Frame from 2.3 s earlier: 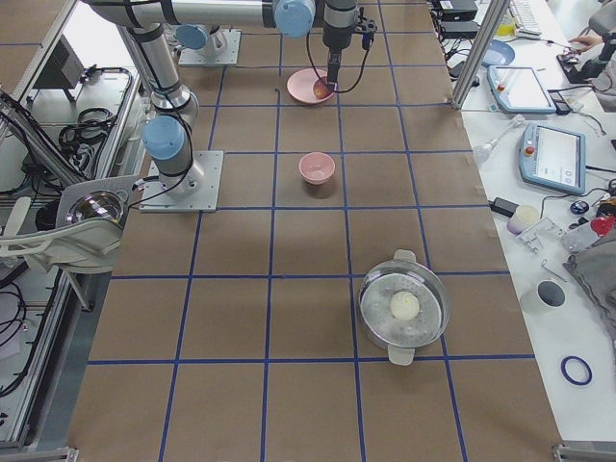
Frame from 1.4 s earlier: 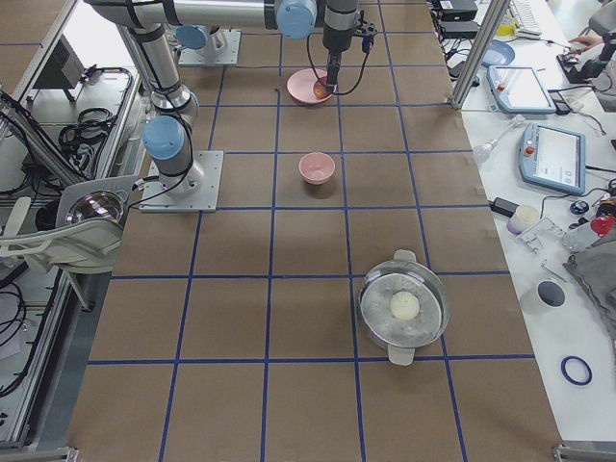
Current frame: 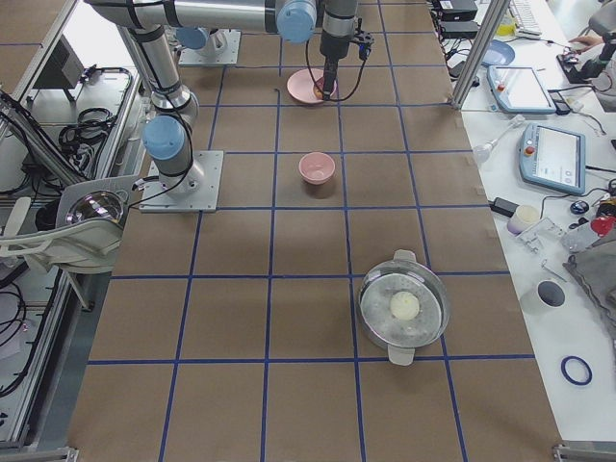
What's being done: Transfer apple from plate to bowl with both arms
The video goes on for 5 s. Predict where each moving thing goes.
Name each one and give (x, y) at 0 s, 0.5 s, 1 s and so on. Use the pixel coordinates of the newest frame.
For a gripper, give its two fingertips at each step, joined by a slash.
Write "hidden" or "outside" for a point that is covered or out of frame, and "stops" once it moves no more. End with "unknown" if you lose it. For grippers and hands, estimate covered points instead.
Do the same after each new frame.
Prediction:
pink bowl: (317, 167) (317, 167) (317, 167) (317, 167) (317, 167) (317, 167) (317, 167) (317, 165) (321, 149) (325, 133) (325, 124)
robot's left gripper: outside outside outside outside outside outside/(330, 8) (328, 34)/(330, 48) (326, 57)/(326, 72) (328, 70)/(320, 84) (329, 75)/(317, 88) (328, 79)/(319, 90)
robot's right gripper: (328, 83)/(325, 100) (327, 86)/(324, 103) (327, 88)/(326, 105) (328, 109)/(328, 127) (322, 143)/(323, 165) (316, 164)/(317, 186) (314, 174)/(314, 190) (315, 179)/(315, 181) (322, 171)/(322, 172) (325, 148)/(325, 149) (322, 138)/(322, 139)

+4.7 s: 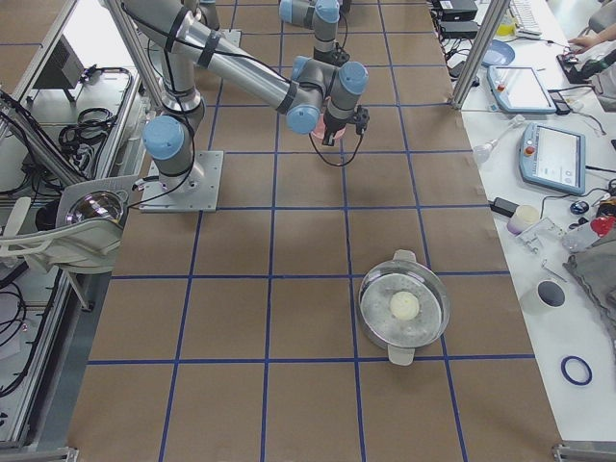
robot's left gripper: (328, 76)/(317, 89) (329, 78)/(321, 88) (337, 58)/(331, 69) (335, 43)/(334, 54) (331, 49)/(333, 60) (323, 67)/(328, 78) (318, 94)/(323, 105) (315, 103)/(320, 115) (314, 105)/(319, 116) (315, 106)/(318, 118) (322, 90)/(325, 104)
robot's right gripper: (325, 143)/(325, 144) (322, 136)/(321, 137) (319, 129)/(318, 130) (315, 125)/(314, 130) (321, 119)/(318, 130) (338, 110)/(333, 129) (342, 121)/(338, 140) (340, 122)/(335, 141) (340, 119)/(336, 139) (344, 115)/(339, 135) (347, 110)/(343, 130)

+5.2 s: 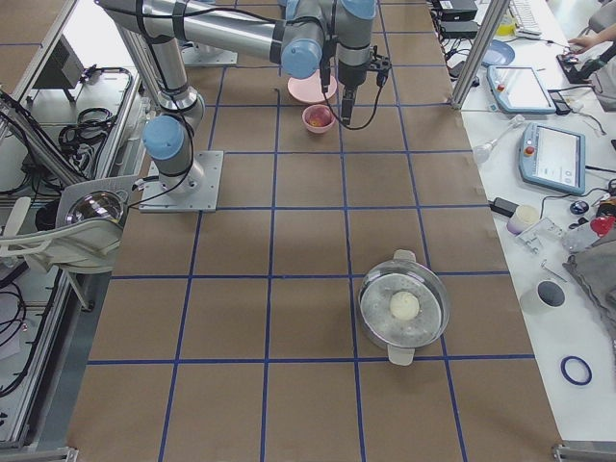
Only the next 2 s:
robot's left gripper: (325, 78)/(327, 91) (315, 33)/(315, 46) outside/(311, 7) outside outside
robot's right gripper: (351, 104)/(346, 124) (348, 81)/(345, 100) (341, 64)/(340, 84) (334, 61)/(334, 80) (330, 61)/(329, 80)

